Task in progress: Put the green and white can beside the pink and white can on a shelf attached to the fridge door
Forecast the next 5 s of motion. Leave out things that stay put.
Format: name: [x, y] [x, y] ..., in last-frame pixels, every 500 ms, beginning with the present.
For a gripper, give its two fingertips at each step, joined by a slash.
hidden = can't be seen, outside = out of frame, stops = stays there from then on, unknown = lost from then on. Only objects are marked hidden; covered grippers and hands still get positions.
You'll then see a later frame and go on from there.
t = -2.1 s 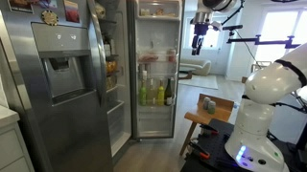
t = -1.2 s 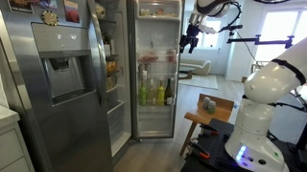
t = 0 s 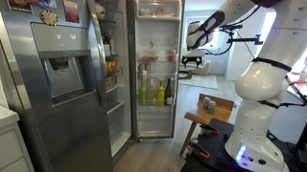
gripper: [196, 68]/[185, 68] [204, 73]/[193, 73] [209, 78]/[199, 77] [212, 82]/[202, 81] [216, 87]/[206, 86] [219, 92]/[209, 91] [219, 96]/[209, 94] [219, 100]/[209, 98] [219, 103]/[209, 102] [219, 104]/[210, 104] [217, 105]/[210, 104]

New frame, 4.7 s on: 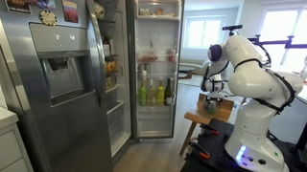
green and white can: [212, 107] [212, 107] [212, 106] [212, 99] [211, 90] [207, 79] [201, 71] [196, 64] [191, 57] [187, 50] [183, 46]
gripper: [219, 104]/[210, 104] [217, 105]/[210, 104] [217, 103]/[210, 103] [216, 97]/[209, 97] [216, 88]/[209, 88] [212, 76]/[204, 76] [206, 67]/[199, 67] [202, 60]/[195, 59] [196, 55]/[190, 54] [192, 48]/[186, 46] [188, 43]/[181, 42]

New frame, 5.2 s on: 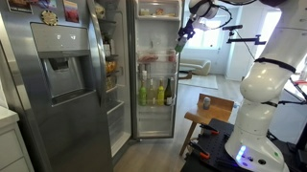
green and white can: [181, 44] [178, 44] [176, 44] [173, 45] [169, 45] [169, 44] [168, 45] [166, 46] [166, 48] stops
gripper: [185, 42]/[179, 41] [182, 41]/[176, 40] [182, 42]/[176, 41] [178, 44]/[172, 43] [173, 41]/[167, 41] [173, 40]/[167, 40] [172, 41]/[166, 42] [170, 43]/[164, 43] [170, 45]/[164, 45] stops

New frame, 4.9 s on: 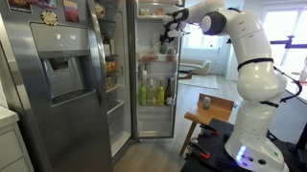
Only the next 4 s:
green and white can: [164, 47] [165, 49] [165, 51] [165, 52] [165, 53] [164, 54] stops
gripper: [168, 44]/[162, 45] [169, 46]/[163, 46] [169, 48]/[163, 49] [169, 48]/[163, 49] [170, 47]/[162, 48] [170, 45]/[162, 46] [169, 43]/[161, 44] [174, 34]/[166, 33] [181, 27]/[173, 25]

